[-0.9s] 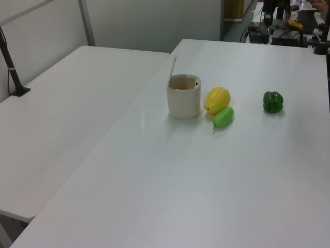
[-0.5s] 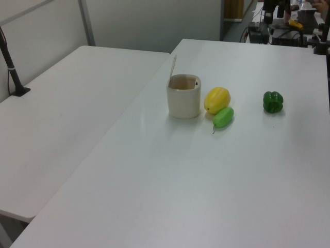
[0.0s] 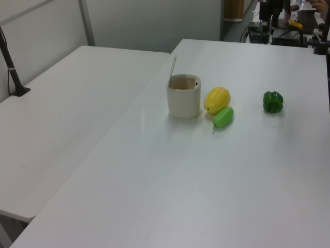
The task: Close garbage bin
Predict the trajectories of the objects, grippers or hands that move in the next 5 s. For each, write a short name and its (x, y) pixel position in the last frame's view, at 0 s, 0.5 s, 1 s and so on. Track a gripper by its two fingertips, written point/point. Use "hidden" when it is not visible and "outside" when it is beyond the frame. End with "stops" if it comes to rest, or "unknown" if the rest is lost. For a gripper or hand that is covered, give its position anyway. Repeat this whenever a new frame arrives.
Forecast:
white bin lid: (172, 70) (172, 70) (172, 70) (172, 70) (172, 70) (174, 71) (181, 76) (184, 82) stops
gripper: (275, 26)/(266, 31) (238, 36)/(238, 36) (202, 35)/(202, 35) (178, 35)/(178, 35) (169, 51)/(169, 51) (174, 58)/(174, 58) (186, 69)/(186, 69) (189, 79)/(189, 79) (189, 80)/(189, 80) (190, 80)/(190, 80) (216, 62)/(214, 64)

